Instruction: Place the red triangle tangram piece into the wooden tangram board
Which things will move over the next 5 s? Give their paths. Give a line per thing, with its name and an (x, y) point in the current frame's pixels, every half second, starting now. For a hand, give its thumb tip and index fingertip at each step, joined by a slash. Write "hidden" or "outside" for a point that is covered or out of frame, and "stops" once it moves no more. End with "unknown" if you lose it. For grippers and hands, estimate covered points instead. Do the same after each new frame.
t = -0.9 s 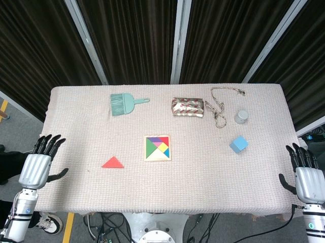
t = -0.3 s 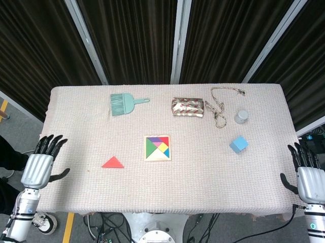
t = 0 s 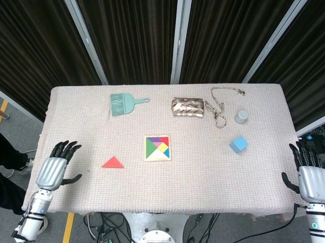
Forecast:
red triangle tangram piece: (113, 163) (113, 163) (113, 163) (113, 163) (113, 163) (113, 163) (113, 163) (114, 163) (118, 159) (132, 157) (144, 155)
left hand: (81, 175)/(81, 146) (102, 179)/(105, 151) (106, 176)/(108, 151) (110, 171)/(112, 151) (112, 170)/(114, 151) (112, 169)/(113, 154) (112, 169)/(113, 156) (112, 168)/(113, 156) (116, 164)/(117, 152) (131, 162)/(131, 150) (143, 160)/(143, 148)
right hand: (283, 173)/(290, 144) (285, 172)/(291, 144) (284, 173)/(291, 144) (285, 173)/(292, 144) (286, 173)/(292, 145) (286, 173)/(293, 144) (286, 173)/(294, 144) (287, 172)/(294, 144) (288, 172)/(296, 143) (290, 171)/(298, 142) (292, 172)/(300, 142)

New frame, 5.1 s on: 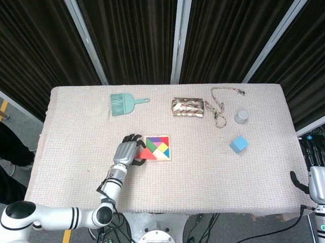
red triangle tangram piece: (146, 154) (151, 154) (156, 154) (157, 154) (157, 152) (157, 150) (157, 150) (156, 150) (157, 151) (157, 153) (157, 154)
left hand: (145, 159)/(145, 148) (150, 159)/(150, 147) (155, 159)/(154, 148) (156, 159)/(156, 147) (156, 157)/(156, 143) (153, 154)/(154, 139) (147, 151)/(149, 142) (147, 152)/(149, 145) (149, 155)/(151, 149) (148, 157)/(151, 151) (148, 157)/(150, 151)

